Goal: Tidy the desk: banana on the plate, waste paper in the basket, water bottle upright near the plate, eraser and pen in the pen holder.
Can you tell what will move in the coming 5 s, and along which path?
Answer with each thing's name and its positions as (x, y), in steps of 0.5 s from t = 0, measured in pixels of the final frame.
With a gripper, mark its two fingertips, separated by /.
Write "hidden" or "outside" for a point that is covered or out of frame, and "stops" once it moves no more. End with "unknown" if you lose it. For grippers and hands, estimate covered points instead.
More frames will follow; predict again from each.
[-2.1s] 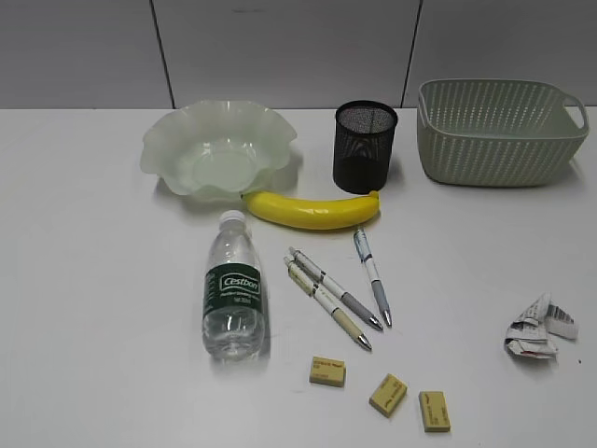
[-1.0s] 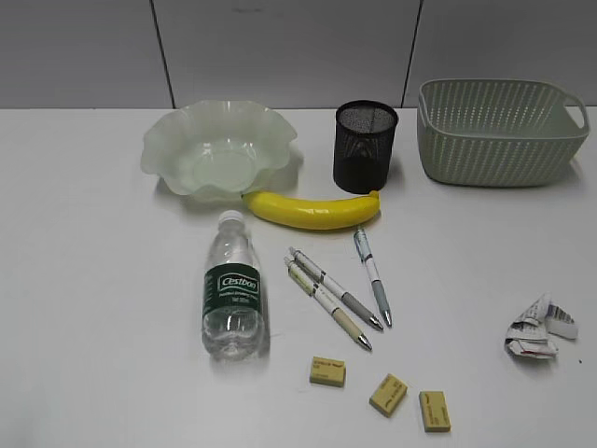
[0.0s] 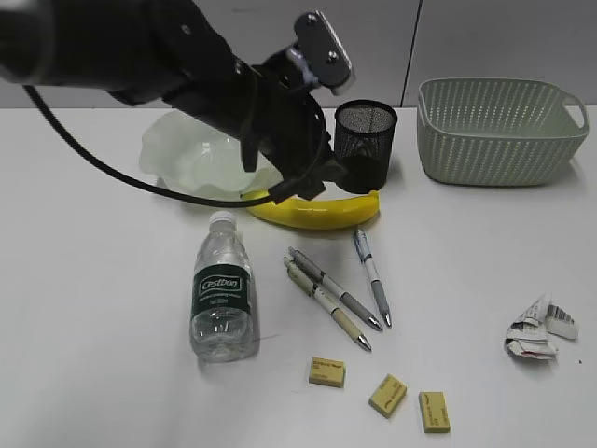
yellow banana: (312, 211) (312, 211) (309, 210) (277, 175) (236, 129) (221, 159) stops
crumpled waste paper: (539, 329) (539, 329) (539, 329) (539, 329) (539, 329) (539, 329) (539, 329) (539, 329) (539, 329) (539, 329) (519, 270)
robot's left gripper: (320, 141)/(333, 167) (331, 185)/(346, 223) (329, 205)/(338, 229) (362, 182)/(372, 208) (266, 58)/(286, 75) (230, 122)/(259, 143) (217, 53)/(238, 62) outside outside stops
robot's right gripper: outside outside outside outside outside outside outside outside outside outside (512, 301)/(552, 306)

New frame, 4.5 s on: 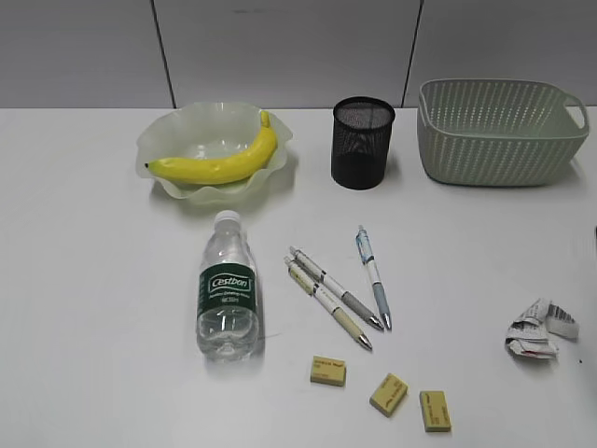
yellow banana: (219, 162) (219, 162) (219, 162) (219, 162) (219, 162) (219, 162) (219, 162) (219, 162) (216, 153) (213, 144) (210, 134)
pale green wavy plate: (214, 152) (214, 152) (214, 152) (214, 152) (214, 152) (214, 152) (214, 152) (214, 152) (214, 144) (215, 135) (216, 127)
clear water bottle with green label: (228, 287) (228, 287) (228, 287) (228, 287) (228, 287) (228, 287) (220, 289) (202, 293) (197, 264) (193, 233) (189, 203)
crumpled waste paper: (539, 329) (518, 268) (496, 206) (475, 144) (471, 141) stops
robot's left gripper: outside outside outside outside outside (35, 182)/(95, 187) (209, 221)/(259, 225) (209, 245)/(249, 251) (190, 185)/(219, 193) (148, 183)/(171, 190) (144, 176)/(165, 182)
robot's right gripper: outside (514, 303)/(549, 308) (559, 133)/(564, 133) (498, 36)/(547, 31) outside outside stops

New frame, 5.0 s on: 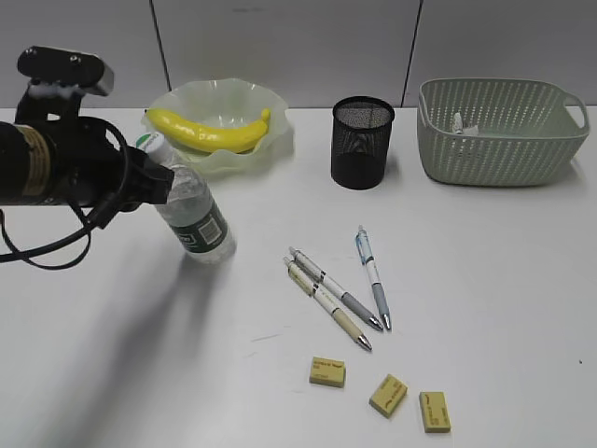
blue and white pen: (374, 278) (374, 278) (374, 278) (374, 278) (374, 278) (374, 278) (374, 278) (375, 239) (377, 131) (370, 95) (358, 137)
robot's left gripper: (143, 174)/(165, 179) (146, 143)/(146, 143) (47, 70)/(91, 76) outside outside stops
robot's right gripper: outside outside outside outside outside (519, 201)/(555, 194) (366, 238)/(397, 234) (363, 248)/(373, 246) (363, 7)/(376, 5) (367, 60)/(378, 58) (378, 56)/(421, 46)

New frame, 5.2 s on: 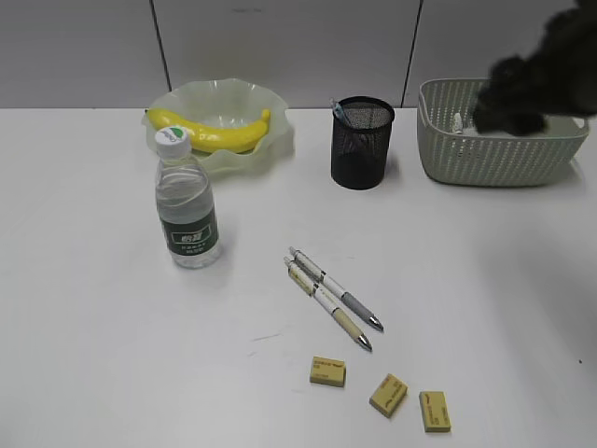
beige and white pen: (327, 303) (327, 303) (327, 303) (327, 303) (328, 303) (328, 297) (326, 269) (361, 66) (375, 37) (371, 70) (368, 103)
robot's left gripper: outside outside (331, 195)/(364, 208) (313, 274)/(346, 272) (289, 283)/(317, 274) (300, 292)/(322, 283) (312, 260)/(321, 257) (372, 22)/(383, 25) (375, 4)/(382, 4) (379, 59)/(393, 60) outside
robot's right gripper: (480, 115)/(527, 102) outside stops

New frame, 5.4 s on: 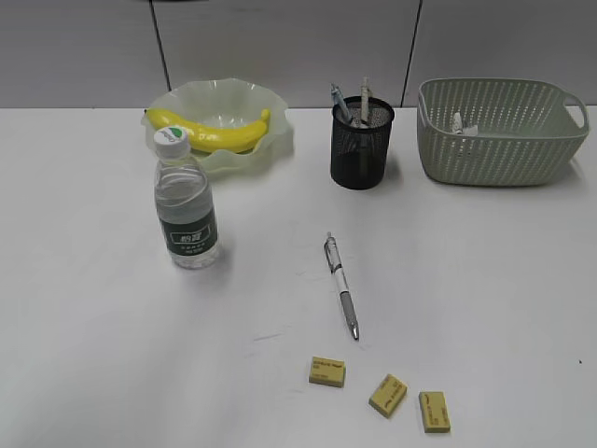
grey and white pen: (341, 286) (341, 286) (341, 286) (341, 286) (341, 286) (341, 286) (341, 286) (341, 286) (346, 285) (351, 218) (356, 107)
robot's left gripper: outside (291, 37)/(300, 41) (79, 120)/(91, 127) outside outside stops
robot's right gripper: outside outside outside outside outside outside outside (371, 235)/(397, 228) (319, 249)/(348, 241) (332, 252)/(341, 249) outside

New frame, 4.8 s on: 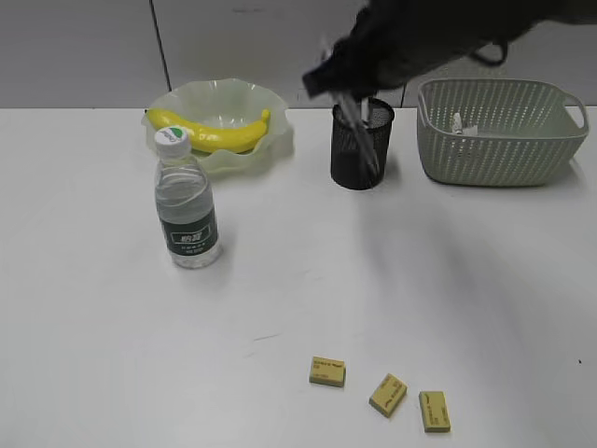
grey and white pen: (350, 107) (366, 107) (374, 113) (372, 125) stops
yellow eraser: (327, 371) (327, 371) (327, 371) (327, 371) (327, 371) (327, 371) (327, 371) hidden hidden hidden (390, 44)
robot's left gripper: outside outside outside outside outside (280, 206)/(300, 234) (339, 326)/(382, 359) (310, 336)/(341, 375) (314, 348)/(338, 390) (356, 277)/(367, 293) (381, 31)/(394, 41)
robot's right gripper: (336, 86)/(346, 82) (382, 31)/(392, 30) (368, 58)/(407, 51) (563, 142)/outside outside outside stops

